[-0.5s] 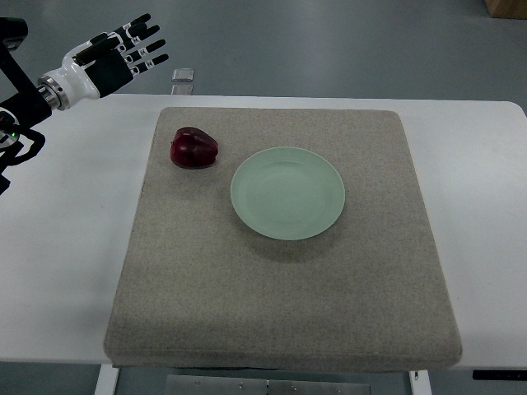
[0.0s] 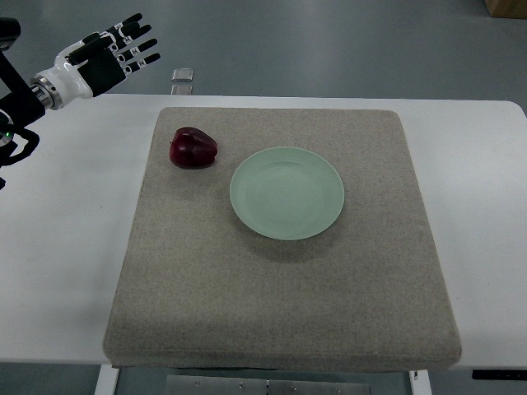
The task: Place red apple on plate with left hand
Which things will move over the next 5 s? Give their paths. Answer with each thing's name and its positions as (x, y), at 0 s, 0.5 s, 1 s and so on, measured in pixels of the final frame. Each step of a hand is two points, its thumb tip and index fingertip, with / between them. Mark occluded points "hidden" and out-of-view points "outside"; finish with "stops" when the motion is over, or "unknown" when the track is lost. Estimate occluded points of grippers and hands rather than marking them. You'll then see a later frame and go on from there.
red apple: (194, 148) (194, 148) (194, 148) (194, 148) (194, 148) (193, 150) (192, 153) (204, 158) (235, 169) (266, 180) (273, 189)
black and white robot hand: (110, 40)/(140, 16) (129, 70)/(152, 27) (148, 99)/(164, 38) (155, 131)/(183, 68) (166, 161)/(202, 105) (175, 170)/(208, 124) (183, 176)/(212, 139) (200, 183)/(228, 153) (230, 194)/(260, 164) (259, 205)/(293, 176) (267, 203)/(297, 167)

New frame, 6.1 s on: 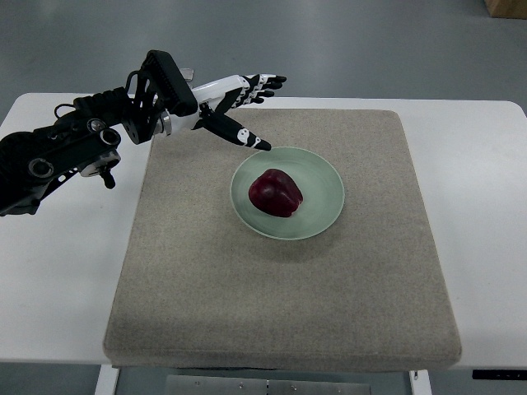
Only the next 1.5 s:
black and white robot hand: (269, 148)/(285, 79) (147, 54)/(162, 13) (102, 39)/(134, 15) (95, 51)/(131, 26)

